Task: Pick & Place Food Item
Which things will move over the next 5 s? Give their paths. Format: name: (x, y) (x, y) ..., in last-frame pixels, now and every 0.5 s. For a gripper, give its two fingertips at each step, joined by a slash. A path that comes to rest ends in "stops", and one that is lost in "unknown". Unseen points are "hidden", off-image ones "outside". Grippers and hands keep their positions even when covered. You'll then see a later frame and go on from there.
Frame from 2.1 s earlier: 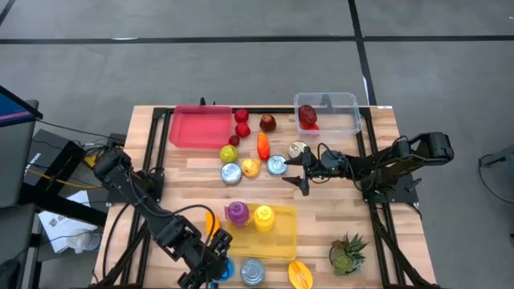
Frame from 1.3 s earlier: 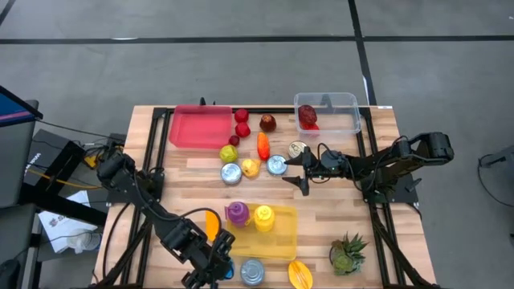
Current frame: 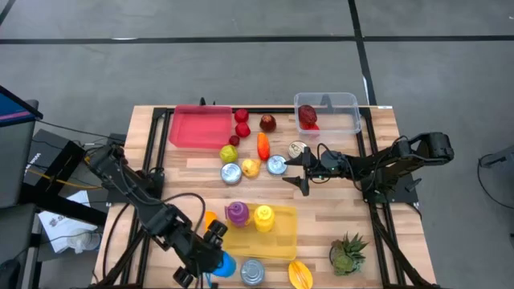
blue plastic bottle: (222, 264) (229, 243) (233, 235) stops
robot's left gripper: (221, 256)/(212, 270) (223, 232)/(215, 246) (235, 229)/(227, 242) (238, 226)/(231, 238) (240, 226)/(232, 238) (239, 227)/(232, 239) (239, 226)/(229, 241) (237, 226)/(226, 243) (244, 211)/(235, 232) (220, 174)/(215, 195) (216, 161)/(217, 178)

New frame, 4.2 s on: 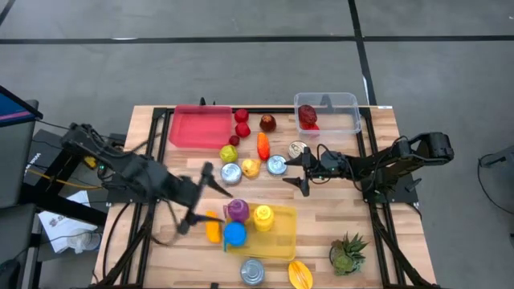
yellow starfruit: (300, 275) (300, 275) (300, 275) (300, 275) (300, 275) (300, 275) (300, 276) (299, 276) (299, 276) (291, 280) (275, 275)
robot's left gripper: (234, 196)/(225, 219) (216, 167)/(214, 187) (216, 158)/(218, 175) (215, 157)/(217, 171) stops
robot's right gripper: (282, 178)/(284, 164) (281, 177)/(283, 162) (275, 179)/(278, 164) (285, 185)/(288, 169) (296, 221)/(301, 205) (296, 269)/(305, 252) (296, 285)/(306, 268) (300, 281)/(306, 270) (299, 277)/(300, 273) (300, 283)/(300, 283) (279, 275)/(279, 275)

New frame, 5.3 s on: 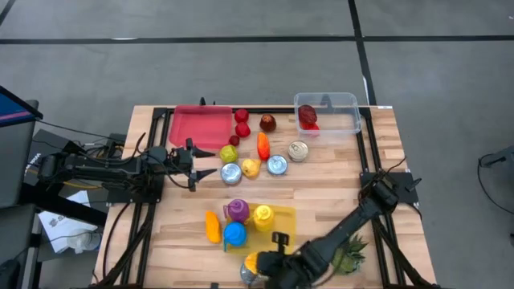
yellow starfruit: (258, 264) (227, 262) (194, 253) (184, 221) (220, 162) (243, 117) (236, 109) (221, 114) (216, 119) (216, 121) (217, 124)
robot's left gripper: (216, 155)/(217, 169) (216, 156)/(217, 169) (216, 156)/(217, 169) (215, 157)/(216, 170) (214, 157)/(215, 170) (213, 154)/(215, 167) (208, 140)/(213, 152) stops
robot's right gripper: (262, 263)/(262, 263) (236, 271)/(236, 271) (197, 245)/(197, 245) (192, 219)/(192, 219) (235, 158)/(235, 158) (260, 113)/(260, 113) (236, 111)/(236, 111) (225, 110)/(225, 110) (221, 115)/(221, 115) (222, 118)/(222, 118) (222, 120)/(222, 119)

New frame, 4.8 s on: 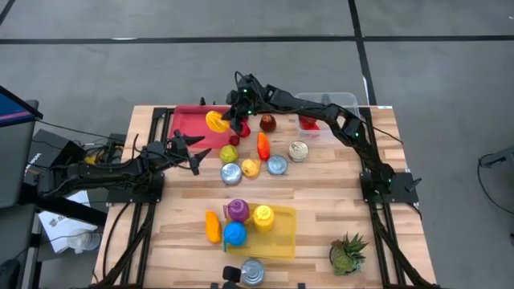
robot's left gripper: (206, 137)/(212, 148) (206, 138)/(212, 149) (208, 141)/(213, 152) (210, 144)/(214, 156) (210, 146)/(214, 158) (212, 149)/(215, 161) (221, 145)/(224, 157) (225, 147)/(229, 164) (228, 147)/(232, 164) (229, 146)/(232, 160) (232, 149)/(233, 155)
robot's right gripper: (222, 118)/(222, 118) (220, 125)/(221, 119) (207, 134)/(206, 122) (192, 117)/(191, 102) (196, 139)/(197, 123) (241, 155)/(243, 140) (264, 163)/(267, 149) stops

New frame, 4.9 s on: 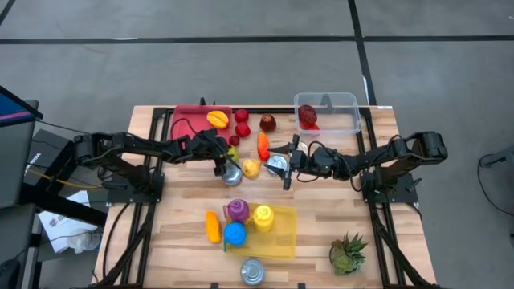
robot's left gripper: (232, 149)/(233, 155) (234, 153)/(234, 153) (227, 149)/(229, 157) (229, 149)/(231, 163) (229, 150)/(231, 164) (229, 149)/(231, 163) (231, 152)/(232, 159) (233, 155)/(233, 155) (230, 154)/(230, 154) (230, 155)/(231, 167) (235, 148)/(236, 160)

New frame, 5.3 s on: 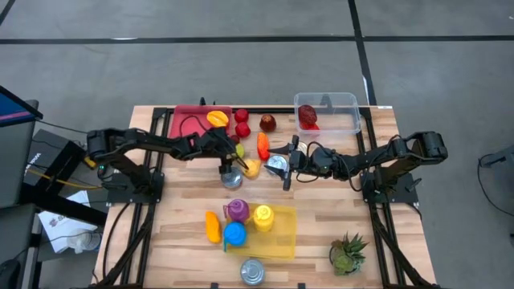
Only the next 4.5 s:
green pear: (235, 151) (234, 151) (239, 148) (240, 148) (240, 149) (240, 149) (240, 148) (239, 146) (231, 133) (214, 124)
robot's left gripper: (235, 148)/(237, 160) (235, 149)/(236, 157) (236, 143)/(236, 145) (233, 143)/(235, 151) (234, 137)/(237, 151) (240, 141)/(242, 155) (241, 147)/(242, 161) (244, 142)/(245, 155) (237, 124)/(241, 137) (214, 116)/(221, 125)

